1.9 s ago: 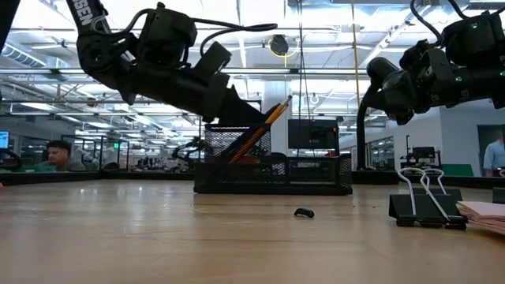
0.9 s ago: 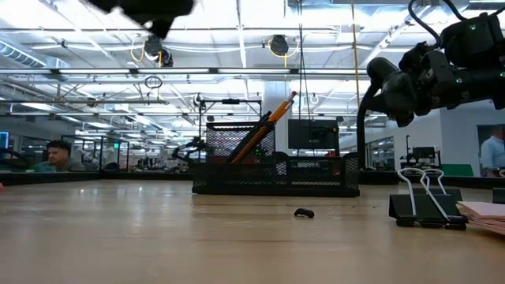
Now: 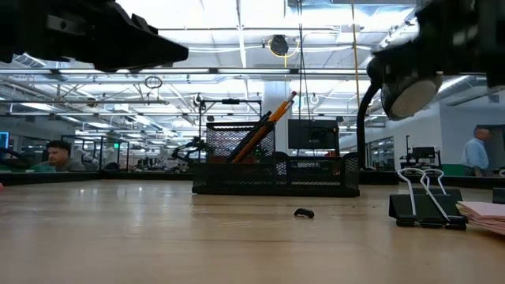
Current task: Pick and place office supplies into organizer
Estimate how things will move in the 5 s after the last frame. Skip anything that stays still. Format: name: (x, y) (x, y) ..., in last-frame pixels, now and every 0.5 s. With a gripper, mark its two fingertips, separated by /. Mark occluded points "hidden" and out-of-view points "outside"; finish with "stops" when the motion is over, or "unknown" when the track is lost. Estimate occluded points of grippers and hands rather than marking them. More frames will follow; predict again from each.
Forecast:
black binder clip: (436, 194) (436, 194) (436, 194) (436, 194) (436, 194) (436, 194) (437, 194) (417, 187) (281, 75) (257, 114) (238, 150)
robot's left gripper: (192, 37)/(191, 36) (197, 71)/(196, 71) (195, 80)/(194, 82) stops
robot's right gripper: (371, 40)/(371, 40) (369, 70)/(362, 74) (386, 105)/(372, 114) (431, 151)/(413, 156) (435, 158)/(416, 164) (441, 167)/(421, 173) (436, 168)/(426, 171) (412, 160)/(411, 160) (291, 57)/(291, 57) (243, 111)/(243, 111) (244, 132)/(244, 132)

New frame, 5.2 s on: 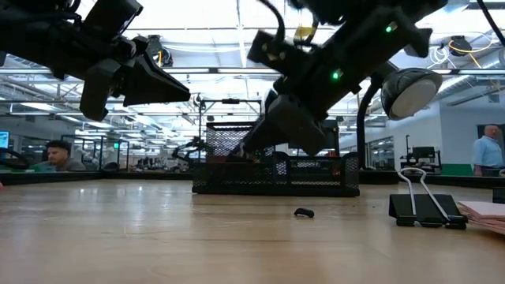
black binder clip: (238, 160) (246, 179) stops
black binder clip: (426, 204) (426, 204) (426, 204) (426, 204) (426, 204) (428, 203) (373, 183) (280, 136) (241, 126) (238, 149) (235, 168)
robot's right gripper: (246, 145)/(246, 145) (248, 158)/(248, 158) (252, 136)/(253, 133) (314, 25)/(307, 37) (410, 172)/(389, 180) (417, 185)/(400, 191) (384, 183)/(383, 183) (256, 90)/(256, 90) (242, 143)/(242, 143) (243, 151)/(243, 151) (242, 158)/(243, 156)

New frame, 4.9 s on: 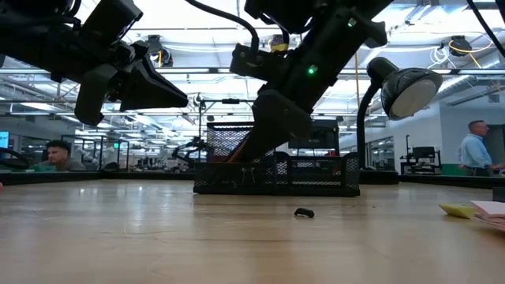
black binder clip: (236, 167) (232, 170) (228, 173) (226, 174) (225, 174) (224, 174) (222, 174) (220, 174) stops
robot's left gripper: (191, 88)/(191, 90) (184, 68)/(180, 70) outside outside outside outside outside outside outside outside outside
robot's right gripper: (242, 156)/(243, 155) (244, 165)/(247, 161) (241, 167)/(245, 162) (240, 166)/(244, 162) (240, 166)/(244, 162) (236, 163)/(241, 159) (235, 162)/(239, 157) (235, 157)/(239, 152) (235, 149)/(239, 143) (235, 149)/(238, 144) (232, 116)/(240, 115)

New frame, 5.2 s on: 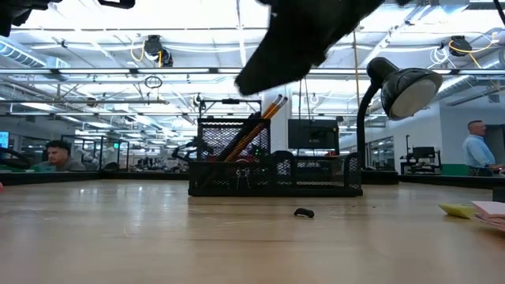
black binder clip: (501, 196) (501, 196) (501, 196) (501, 196) (501, 196) (501, 196) (501, 196) (501, 196) (449, 149) (318, 109) (239, 115)
robot's left gripper: outside outside outside (167, 6)/(163, 2) (166, 13)/(161, 10) (166, 13)/(161, 10) (166, 14)/(161, 11) (165, 17)/(160, 14) (165, 18)/(160, 14) (167, 20)/(163, 17) (168, 22)/(163, 19)
robot's right gripper: (238, 81)/(242, 88) (407, 80)/(389, 94) (495, 158)/(472, 151) (493, 156)/(472, 150) outside/(493, 151) outside outside outside (464, 154)/(464, 154) (293, 52)/(293, 52) (231, 105)/(231, 105)

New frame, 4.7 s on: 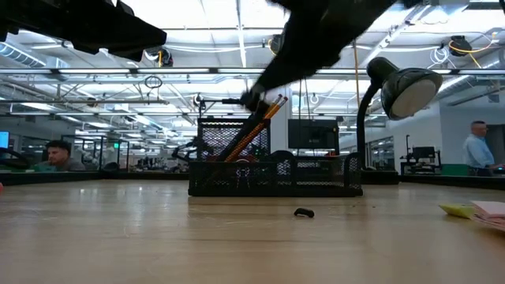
black mesh desk organizer: (272, 163) (272, 163) (268, 163) (264, 163) (258, 163) (260, 163) (260, 163) (260, 163) (276, 163) stops
black binder clip: (242, 181) (242, 181) (240, 181) (237, 181) (232, 181) (234, 181) (234, 181) (241, 181) (255, 181) stops
black binder clip: (217, 175) (217, 175) (214, 175) (210, 175) (205, 175) (206, 175) (207, 175) (207, 177) (221, 177) stops
black binder clip: (253, 103) (229, 123) (228, 123) (228, 127) (231, 137) (228, 138) (226, 143) (219, 177) (233, 178) stops
robot's left gripper: (168, 21)/(164, 18) (168, 22)/(163, 19) (168, 22)/(163, 19) (168, 22)/(164, 19) (168, 22)/(163, 19) (168, 22)/(163, 20) (168, 22)/(163, 20) (168, 22)/(163, 20) (166, 29)/(162, 27) stops
robot's right gripper: (254, 85)/(254, 85) (230, 110)/(230, 110) (236, 117)/(236, 117) (230, 132)/(230, 132) (233, 131)/(233, 131) (237, 136)/(237, 136) (239, 154)/(239, 154) (239, 154)/(238, 152) (243, 109)/(242, 108) (287, 20)/(286, 20) (435, 116)/(414, 120)

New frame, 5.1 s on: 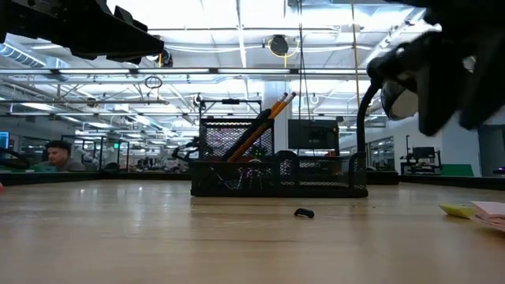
black mesh desk organizer: (276, 163) (276, 163) (276, 163) (276, 163) (276, 163) (275, 163) (271, 163) (266, 163) stops
black binder clip: (255, 181) (255, 181) (255, 181) (255, 181) (255, 181) (254, 181) (250, 181) (246, 181) stops
black binder clip: (221, 177) (221, 177) (221, 177) (221, 177) (221, 177) (220, 177) (216, 177) (212, 177) stops
black binder clip: (233, 178) (233, 178) (233, 178) (233, 178) (233, 178) (232, 178) (228, 178) (223, 178) stops
yellow sticky note pad: (462, 210) (462, 210) (461, 210) (407, 164) (354, 118) (306, 85) (281, 105) (255, 125) (233, 148) (225, 174) (227, 173)
robot's right gripper: (460, 126)/(426, 131) (495, 175)/(446, 174) outside/(474, 225) (485, 225)/(467, 220) (425, 173)/(414, 172) (299, 72)/(296, 75) (241, 110)/(241, 110) (237, 135)/(238, 134) (244, 142)/(244, 140) (244, 143)/(245, 140) (251, 136)/(250, 135)

